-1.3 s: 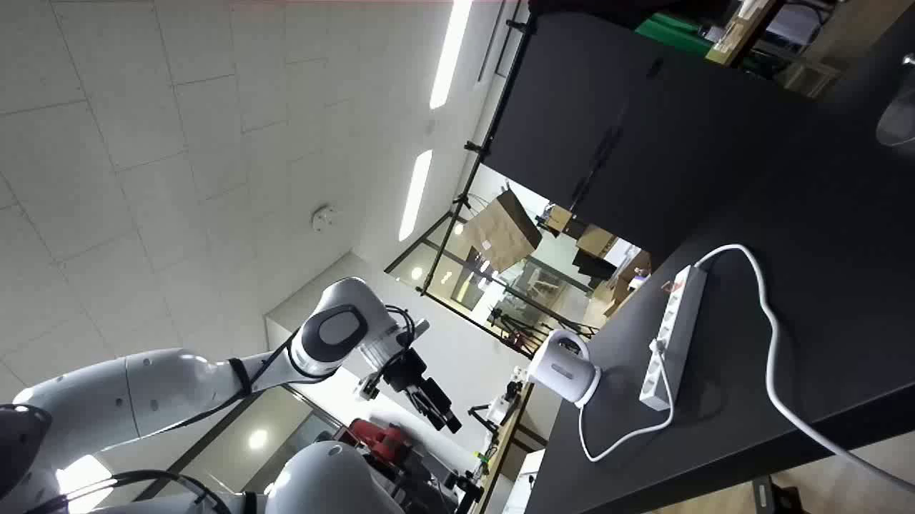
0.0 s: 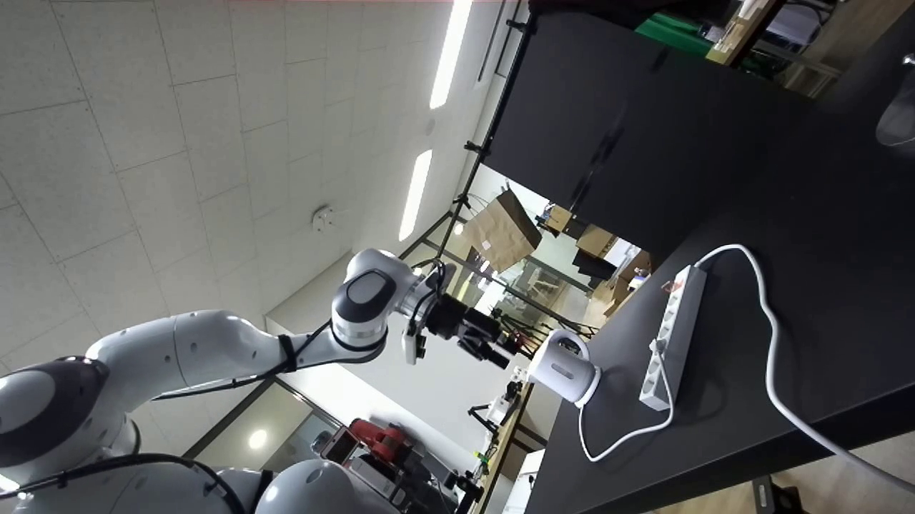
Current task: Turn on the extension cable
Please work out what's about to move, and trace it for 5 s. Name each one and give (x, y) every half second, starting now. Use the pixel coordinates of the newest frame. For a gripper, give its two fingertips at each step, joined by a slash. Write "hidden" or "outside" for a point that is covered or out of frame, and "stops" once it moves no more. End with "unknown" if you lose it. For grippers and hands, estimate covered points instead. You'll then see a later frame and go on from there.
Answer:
gripper: (518, 347)/(509, 362) (537, 253)/(529, 272) (536, 241)/(529, 260) (536, 240)/(530, 259) (553, 197)/(545, 220) (589, 191)/(583, 203) (605, 219)/(605, 219) (605, 218)/(605, 218) (631, 241)/(631, 242) (652, 268)/(652, 268) (669, 278)/(669, 278)

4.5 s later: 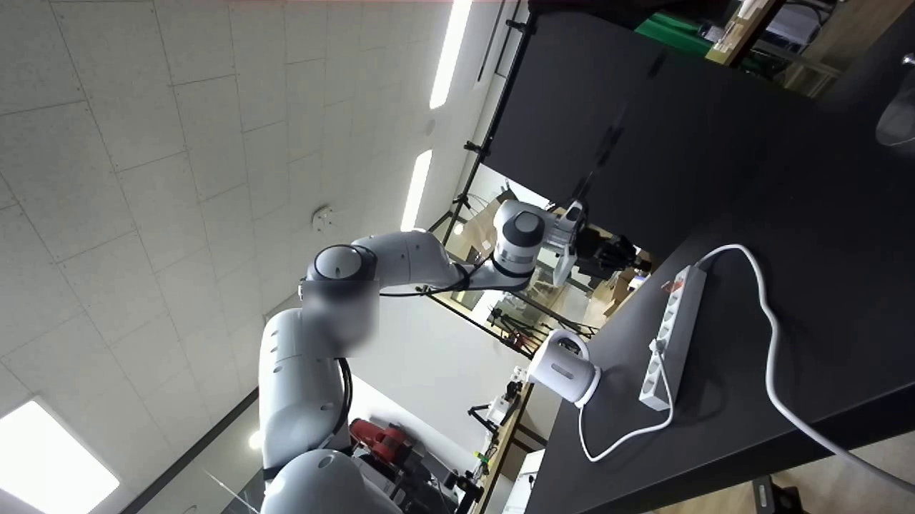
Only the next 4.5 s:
gripper: (650, 267)/(650, 267) (668, 278)/(668, 278) (676, 280)/(675, 281) (681, 283)/(681, 283) (689, 275)/(689, 275) (697, 272)/(696, 272) (694, 271)/(693, 271) (628, 237)/(626, 239) (599, 225)/(590, 239) (596, 222)/(584, 245)

